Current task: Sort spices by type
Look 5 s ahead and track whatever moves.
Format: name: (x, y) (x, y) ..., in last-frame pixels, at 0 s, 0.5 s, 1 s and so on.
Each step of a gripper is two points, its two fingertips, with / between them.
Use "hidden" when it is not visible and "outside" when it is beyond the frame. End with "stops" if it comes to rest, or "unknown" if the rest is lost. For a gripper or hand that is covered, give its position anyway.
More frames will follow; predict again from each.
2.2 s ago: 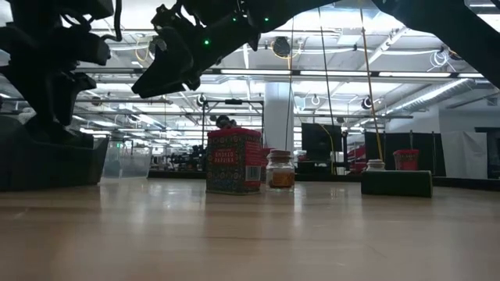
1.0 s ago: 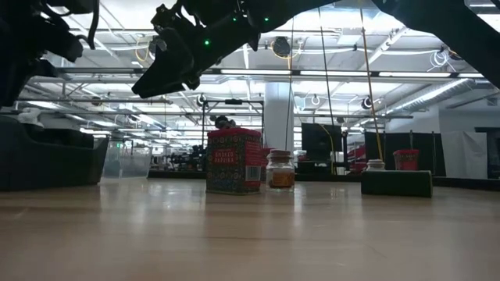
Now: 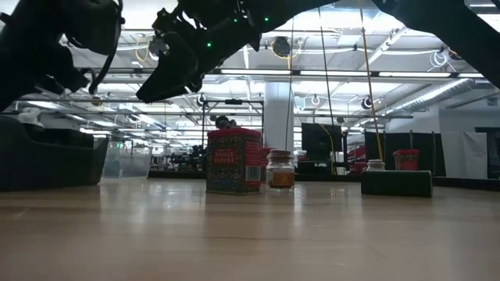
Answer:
robot's left gripper: outside outside (9, 126)/(9, 126) (26, 123)/(26, 123) (26, 115)/(26, 115) (82, 79)/(82, 79) (105, 19)/(105, 19) (129, 49)/(127, 47) (133, 54)/(126, 45) (132, 55)/(123, 45) (130, 65)/(120, 56)
robot's right gripper: (139, 95)/(144, 99) (139, 95)/(144, 99) (139, 95)/(144, 99) (139, 95)/(144, 99) (139, 95)/(145, 99) (186, 99)/(189, 100) (237, 120)/(239, 121) (242, 123)/(249, 126) (236, 143)/(243, 144) (235, 146)/(244, 147) (237, 152)/(247, 153)

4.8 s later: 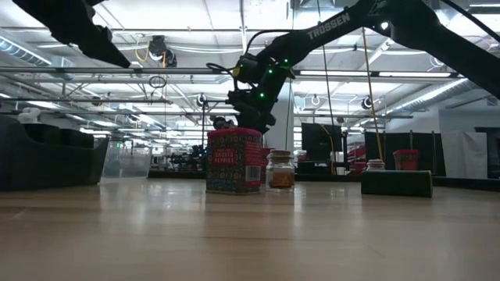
dark green spice tin: hidden hidden hidden hidden (234, 134) (214, 117) (182, 83) (140, 42) (107, 16) (105, 14) (104, 11)
robot's left gripper: (129, 66)/(120, 57) (130, 65)/(120, 56) (130, 65)/(120, 56) (130, 65)/(120, 56) (130, 65)/(120, 56) (129, 64)/(119, 54) (127, 60)/(114, 45) (125, 55)/(103, 33) (116, 41)/(82, 9) (111, 44)/(78, 17) (106, 37)/(84, 18)
robot's right gripper: (236, 147)/(246, 147) (237, 163)/(246, 162) (236, 160)/(244, 159) (237, 160)/(244, 159) (233, 135)/(238, 136) (213, 106)/(212, 113) (189, 73)/(178, 84) (151, 6)/(130, 16) outside outside outside

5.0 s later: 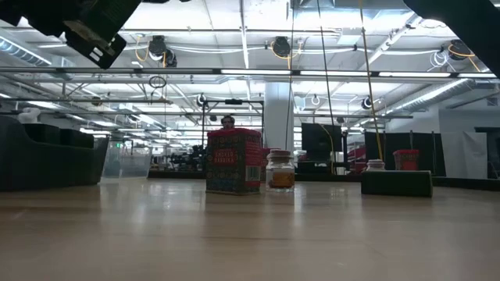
dark green spice tin: (104, 11) (109, 14) (93, 27) (51, 78) (42, 98) (48, 114) (47, 117) (42, 129) (34, 149) stops
robot's left gripper: (106, 37)/(84, 18) (111, 39)/(91, 21) (85, 52)/(69, 38) (34, 98)/(22, 88) (26, 111)/(12, 103) (28, 130)/(14, 124) (28, 130)/(13, 124) (30, 130)/(11, 121) (29, 130)/(6, 119) (18, 107)/outside outside
robot's right gripper: outside outside (190, 41)/(178, 53) (194, 49)/(180, 62) (191, 61)/(179, 73) stops

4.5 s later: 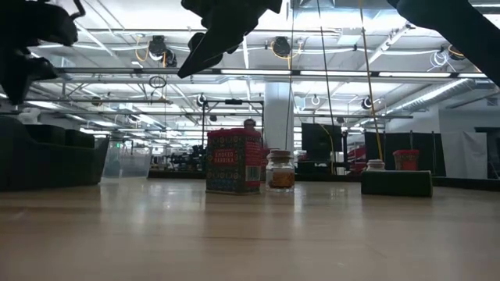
robot's left gripper: (18, 107)/outside outside outside outside outside outside outside (63, 82)/(63, 82) (129, 25)/(129, 25) (136, 22)/(134, 20) (140, 36)/(135, 33)
robot's right gripper: (192, 62)/(181, 75) (192, 63)/(181, 75) (192, 63)/(182, 76) (192, 63)/(182, 76) (193, 63)/(182, 76) (190, 64)/(181, 76) (190, 67)/(182, 77) (199, 60)/(195, 67) (259, 54)/(257, 68) (285, 40)/(285, 55) (290, 6)/(294, 26)

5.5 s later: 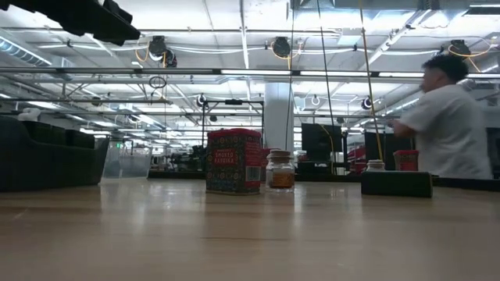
robot's left gripper: (139, 36)/(133, 33) (137, 35)/(130, 32) (128, 28)/(119, 26) (131, 25)/(122, 22) (139, 14)/(131, 11) (149, 21)/(145, 18) (153, 35)/(148, 32) (150, 32)/(145, 30) stops
robot's right gripper: outside outside outside/(483, 1) outside outside outside outside outside outside outside outside

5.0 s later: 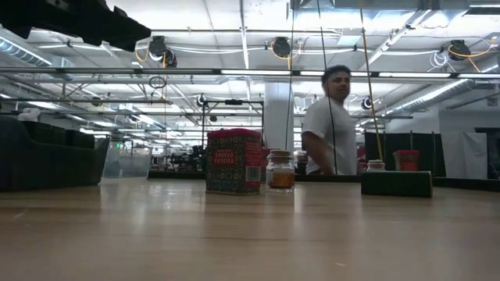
dark green spice tin: hidden hidden (480, 2) (403, 37) (292, 57) (233, 55) (213, 54) (212, 52) (210, 50) (201, 41) (190, 30)
robot's left gripper: (150, 33)/(144, 30) (150, 32)/(144, 30) (145, 18)/(138, 13) (155, 27)/(149, 21) (176, 34)/(156, 10) (188, 49)/(166, 20) (206, 55)/(186, 25) (215, 57)/(194, 25) (214, 52)/(198, 28) (214, 53)/(204, 37) (212, 49)/(201, 34)
robot's right gripper: outside outside outside (427, 50)/(439, 62) (302, 29)/(310, 48) (242, 32)/(249, 51) (232, 25)/(238, 44) (230, 25)/(235, 44) (230, 27)/(236, 45) (230, 26)/(236, 47) (234, 7)/(241, 38)

